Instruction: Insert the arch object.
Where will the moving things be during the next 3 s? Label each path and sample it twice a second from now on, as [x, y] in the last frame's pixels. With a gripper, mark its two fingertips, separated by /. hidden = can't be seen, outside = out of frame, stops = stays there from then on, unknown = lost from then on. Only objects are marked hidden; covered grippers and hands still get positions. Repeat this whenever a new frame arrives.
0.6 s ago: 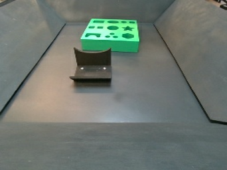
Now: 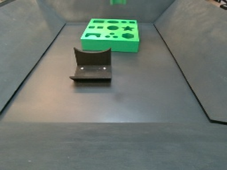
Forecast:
green arch peg: [118, 1] [112, 6] [105, 12] [99, 18] [92, 22] [92, 23] [93, 28]
robot gripper: outside outside outside [90, 13]/[107, 14] [84, 18]/[101, 19] [83, 18]/[101, 20] [84, 24]/[102, 25]

